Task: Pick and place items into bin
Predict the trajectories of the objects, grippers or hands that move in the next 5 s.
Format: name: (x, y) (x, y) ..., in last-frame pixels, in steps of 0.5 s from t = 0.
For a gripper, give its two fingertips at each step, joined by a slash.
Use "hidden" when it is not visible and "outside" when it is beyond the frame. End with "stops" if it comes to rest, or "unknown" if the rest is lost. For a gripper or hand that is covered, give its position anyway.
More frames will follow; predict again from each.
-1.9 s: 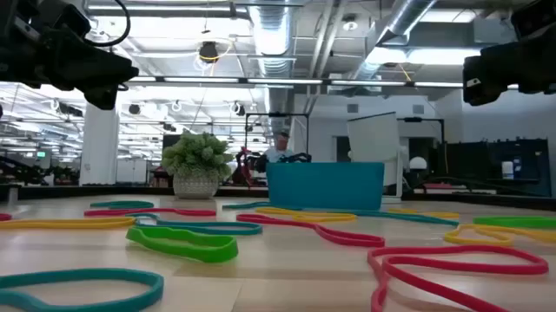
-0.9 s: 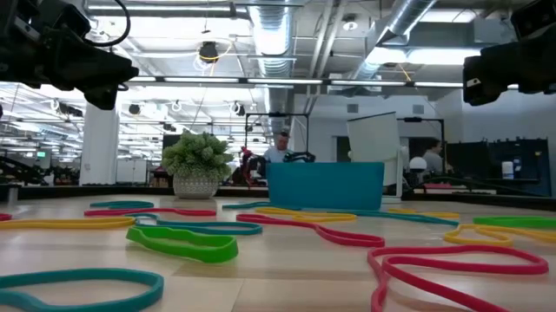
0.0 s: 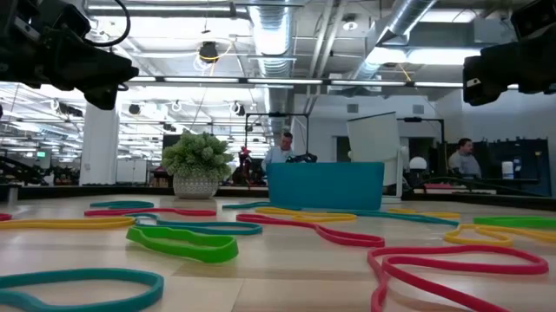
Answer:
small teal rubber band: (122, 205) (122, 205) (122, 205) (122, 205) (122, 205) (123, 205) (136, 193) (184, 136) (227, 95) (253, 119) (278, 143)
robot's left gripper: (137, 73)/(131, 68) (137, 73)/(132, 67) (137, 73)/(132, 66) (134, 127)/(129, 122) (122, 192)/(120, 191) (117, 204)/(116, 204) (117, 210)/(117, 210) (175, 140)/(175, 140) (261, 67)/(261, 67) (303, 135)/(303, 135) (292, 136)/(293, 138)

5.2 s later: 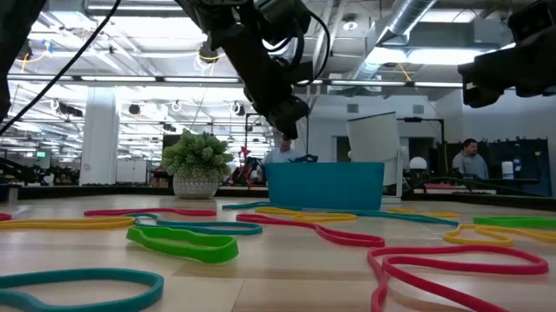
teal rubber band: (269, 206) (269, 206) (269, 206) (269, 206) (269, 206) (268, 206) (265, 204) (272, 132) (287, 117) (296, 154) (297, 161)
robot's left gripper: (292, 133)/(295, 137) (228, 130)/(228, 133) (164, 96)/(165, 97) (233, 133)/(233, 132) (259, 191)/(261, 192) (251, 204)/(254, 205) (255, 202)/(255, 202) (284, 93)/(284, 93) (289, 75)/(289, 75) (302, 130)/(302, 130) (298, 135)/(301, 135)

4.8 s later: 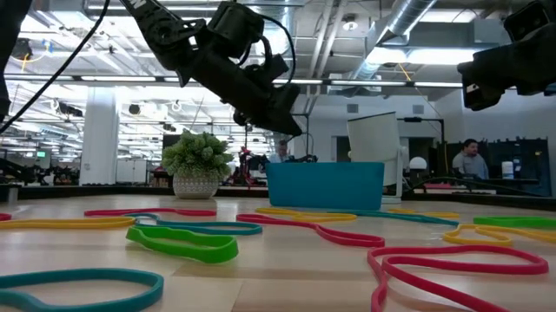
long teal rubber band: (393, 217) (393, 217) (393, 217) (393, 217) (388, 204) (377, 173) (366, 142) (334, 113) (289, 123) (276, 163) hidden
teal plastic bin: (325, 185) (325, 185) (325, 185) (325, 185) (323, 185) (319, 185) (314, 185) stops
robot's left gripper: (299, 134)/(299, 134) (311, 108)/(317, 107) (307, 44)/(313, 44) (246, 44)/(251, 43) (225, 41)/(230, 40) (196, 24)/(200, 22) (200, 36)/(205, 35) (200, 35)/(206, 34) (200, 36)/(205, 35) (198, 38)/(203, 37) (196, 39)/(202, 38)
robot's right gripper: (473, 61)/(460, 68) (469, 83)/(456, 89) (428, 95)/(419, 102) (396, 171)/(389, 172) (362, 217)/(357, 215) (349, 219)/(346, 217) (354, 197)/(354, 197) (311, 42)/(311, 42) (279, 104)/(279, 104) (273, 147)/(273, 147) (275, 151)/(279, 150)

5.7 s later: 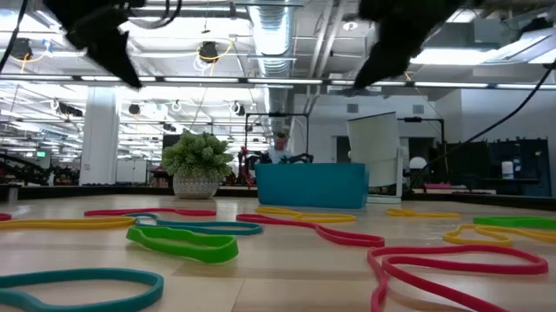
red rubber band: (4, 217) (4, 217) (4, 217) (4, 217) (4, 217) (168, 89) (278, 100) (302, 130) (311, 153) hidden hidden
robot's left gripper: (138, 93)/(141, 94) (90, 161)/(86, 156) outside outside outside (204, 53)/(204, 53) (291, 71)/(291, 71) (298, 153)/(298, 153) (314, 148)/(314, 148) (310, 150)/(316, 151) (297, 112)/(302, 109)
robot's right gripper: (361, 80)/(359, 84) (424, 29)/(413, 39) (412, 62)/(401, 71) (395, 89)/(386, 95) (390, 88)/(382, 94) (381, 83)/(374, 90) (399, 80)/(392, 89) (419, 81)/(409, 89) (417, 84)/(408, 91) (418, 84)/(409, 92) (422, 89)/(413, 96)

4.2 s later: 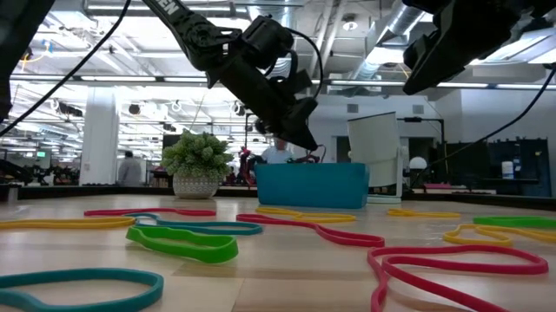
red rubber band: (150, 212) (150, 212) (150, 212) (151, 212) (152, 211) (154, 211) (227, 158) (291, 124) (314, 158) hidden hidden
robot's left gripper: (315, 148)/(315, 148) (313, 145)/(321, 144) (253, 90)/(255, 87) (200, 120)/(204, 116) (175, 195)/(172, 195) (173, 217)/(169, 219) (193, 196)/(193, 196) (305, 77)/(305, 77) (308, 149)/(308, 149) (309, 145)/(315, 146) (283, 55)/(288, 52)
robot's right gripper: (418, 84)/(408, 92) (420, 86)/(410, 94) (421, 90)/(413, 98) (402, 85)/(394, 92) (413, 109)/(403, 114) (413, 110)/(404, 115) (411, 108)/(402, 113) (407, 103)/(398, 108) (409, 104)/(400, 110) (408, 104)/(400, 110) (373, 117)/(364, 123)

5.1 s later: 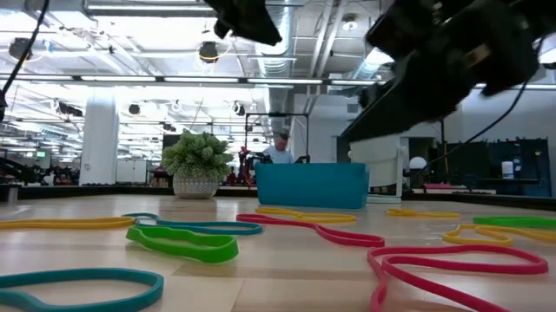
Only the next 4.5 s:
red rubber band: (312, 229) (301, 224) (307, 228) (316, 220) (319, 167) (322, 114) (319, 153) hidden hidden hidden
robot's left gripper: (276, 44)/(280, 42) (256, 70)/(261, 68) (249, 82)/(253, 80) (249, 82)/(253, 80) (249, 81)/(253, 80) (246, 81)/(251, 80) (239, 78)/(245, 79) (237, 80)/(243, 81) (255, 73)/(256, 69) (252, 74)/(256, 70)
robot's right gripper: (353, 137)/(344, 141) (304, 230)/(302, 227) (300, 219)/(299, 215) (320, 223)/(320, 218) (310, 212)/(310, 212) (324, 93)/(324, 93) (325, 146)/(325, 146) (314, 149)/(315, 149) (388, 42)/(388, 42) (460, 32)/(450, 37)

